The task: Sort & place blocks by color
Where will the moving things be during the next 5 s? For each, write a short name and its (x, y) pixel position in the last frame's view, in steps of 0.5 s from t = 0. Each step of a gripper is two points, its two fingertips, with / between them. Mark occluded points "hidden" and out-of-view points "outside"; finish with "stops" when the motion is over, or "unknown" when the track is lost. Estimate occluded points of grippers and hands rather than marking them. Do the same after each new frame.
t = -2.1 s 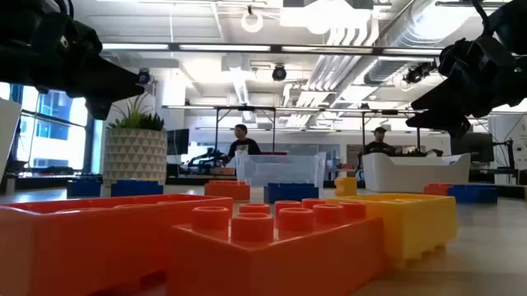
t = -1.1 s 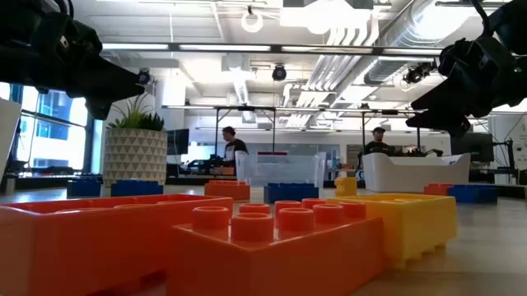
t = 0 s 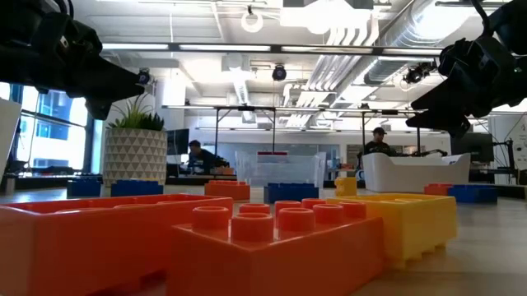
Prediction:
robot's left gripper: (144, 90)/(140, 81) (144, 90)/(140, 82) (144, 90)/(140, 82) (144, 90)/(140, 82) (144, 90)/(140, 82) (144, 90)/(141, 82) (145, 91)/(140, 81) (149, 53)/(141, 41) (175, 40)/(164, 29) (176, 68)/(152, 66) (167, 125)/(136, 126)

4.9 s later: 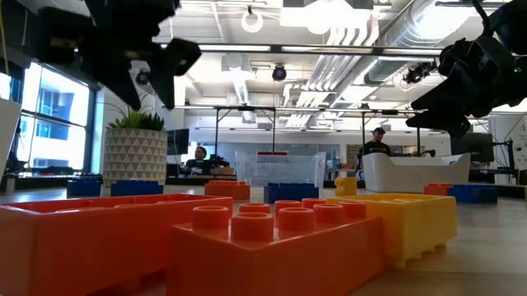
blue block: (137, 191) (137, 191) (137, 191) (134, 191) (130, 191) (110, 126) (30, 62) hidden hidden hidden hidden
robot's left gripper: (169, 113)/(139, 114) (160, 157)/(128, 159) (153, 173)/(121, 175) (144, 199)/(113, 204) (129, 199)/(115, 200) (129, 139)/(120, 136) (24, 73)/(6, 59) outside outside outside (33, 93)/(5, 80)
robot's right gripper: (410, 108)/(406, 124) (410, 108)/(406, 124) (410, 108)/(406, 124) (410, 108)/(406, 124) (410, 108)/(406, 123) (410, 108)/(406, 123) (410, 108)/(406, 123) (407, 103)/(407, 124) (404, 94)/(404, 117) (398, 55)/(396, 78) (371, 61)/(379, 79)

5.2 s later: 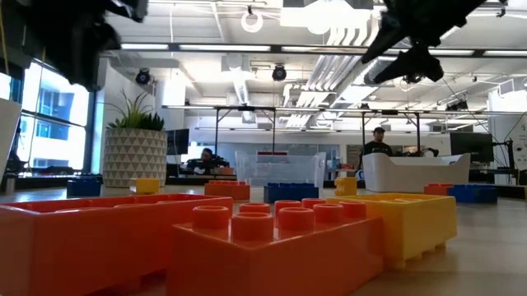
small yellow block: (346, 187) (346, 187) (346, 187) (349, 187) (350, 184) (348, 163) (363, 123) (401, 108) (407, 138) (409, 156) hidden
robot's left gripper: (97, 93)/(85, 88) (137, 99)/(139, 100) (142, 104)/(145, 105) (156, 103)/(160, 103) (163, 101)/(167, 101) (176, 99)/(177, 97) (206, 85)/(209, 82) (238, 76)/(243, 70) (248, 126)/(251, 125) (241, 164)/(237, 166) (237, 166)/(219, 172)
robot's right gripper: (357, 64)/(369, 81) (330, 104)/(349, 118) (331, 156)/(354, 164) (335, 187)/(360, 191) (341, 190)/(349, 192) (335, 163)/(343, 164) (353, 121)/(360, 121) (396, 114)/(402, 112) (402, 144)/(408, 143) (404, 162)/(411, 161) (397, 163)/(413, 162)

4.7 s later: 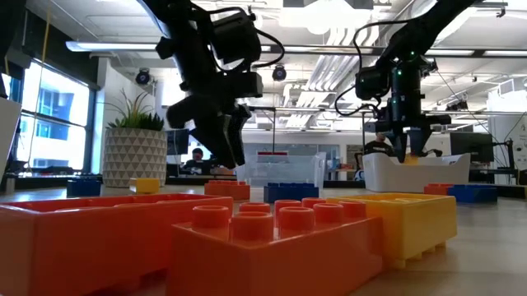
red-orange block: (227, 190) (227, 190) (226, 190) (225, 190) (238, 173) (264, 144) (267, 136) (261, 157) (257, 180) stops
robot's left gripper: (241, 164)/(232, 168) (237, 166)/(218, 172) (234, 183)/(214, 190) (227, 193)/(215, 197) (233, 181)/(228, 183) (263, 143)/(265, 144) (260, 140)/(264, 139) (259, 139)/(266, 139) (250, 132)/(255, 132) (232, 91)/(234, 88) (202, 50)/(202, 44)
robot's right gripper: (401, 163)/(413, 161) (395, 163)/(412, 162) (392, 163)/(408, 163) (391, 162)/(407, 162) (366, 136)/(380, 138) (351, 124)/(363, 127) (345, 122)/(358, 126) (338, 115)/(349, 122) (323, 100)/(332, 110) (311, 78)/(315, 90) (284, 85)/(285, 94)

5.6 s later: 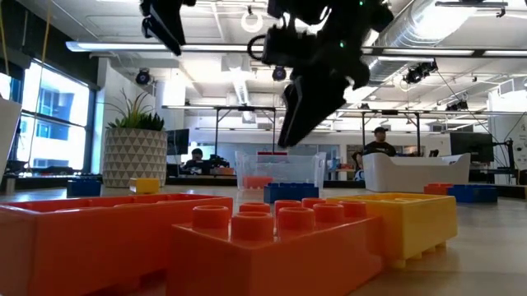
blue block: (291, 194) (291, 194) (291, 194) (279, 169) (259, 127) (238, 86) (228, 56) (223, 49) (214, 54) hidden hidden
robot's left gripper: (179, 56)/(182, 48) (162, 92)/(166, 86) (160, 93)/(164, 88) (160, 92)/(164, 87) (176, 87)/(182, 77) (193, 80)/(202, 64) (214, 64)/(222, 43) (222, 56)/(227, 43) (216, 58)/(218, 50) (153, 50)/(154, 40) (13, 9)/outside
robot's right gripper: (288, 149)/(282, 150) (298, 183)/(290, 179) (310, 201)/(301, 197) (303, 200)/(299, 198) (278, 158)/(277, 157) (249, 92)/(250, 91) (239, 62)/(241, 60) (236, 60)/(239, 58) (248, 69)/(252, 66) (281, 86)/(283, 82) (284, 94)/(288, 90)

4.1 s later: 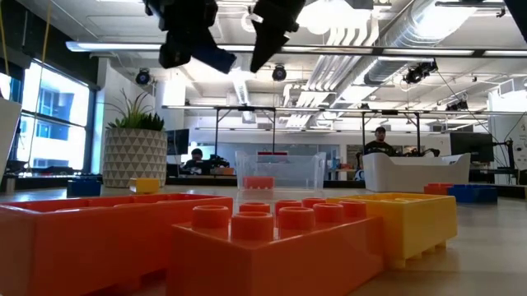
robot's left gripper: (209, 59)/(211, 51) (134, 43)/(133, 32) outside outside outside outside (111, 58)/(115, 38) (134, 68)/(136, 52) stops
robot's right gripper: (256, 73)/(259, 70) (281, 88)/(284, 83) (285, 96)/(289, 91) (290, 101)/(293, 97) (312, 104)/(312, 104) (338, 102)/(337, 104) (376, 115)/(375, 115) (429, 134)/(417, 134) (448, 161)/(424, 160) (457, 186)/(430, 182) (464, 201)/(443, 196)

